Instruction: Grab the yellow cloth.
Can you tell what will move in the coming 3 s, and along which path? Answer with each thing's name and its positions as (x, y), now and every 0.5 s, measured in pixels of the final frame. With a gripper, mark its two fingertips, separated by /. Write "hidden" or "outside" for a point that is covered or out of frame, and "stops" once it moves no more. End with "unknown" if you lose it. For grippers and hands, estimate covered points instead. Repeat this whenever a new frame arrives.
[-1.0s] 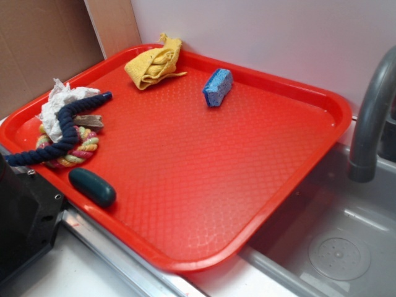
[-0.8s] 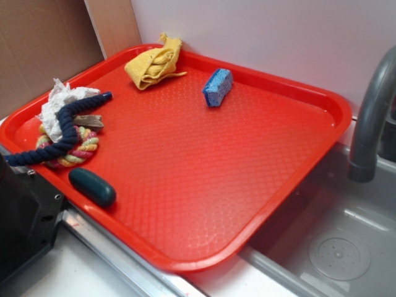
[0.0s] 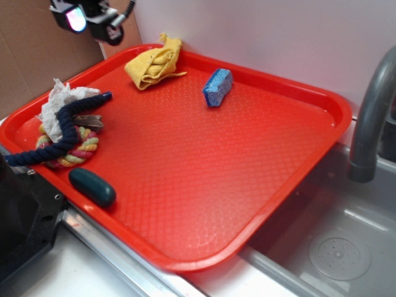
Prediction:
yellow cloth: (155, 63) (155, 63) (160, 61) (155, 62) (146, 62) (125, 27) (114, 3)
robot's right gripper: (86, 31)/(116, 40) (126, 48)/(155, 60) (151, 70)/(176, 80) (153, 73)/(168, 79) (139, 63)/(148, 68) (107, 34)/(118, 38) outside

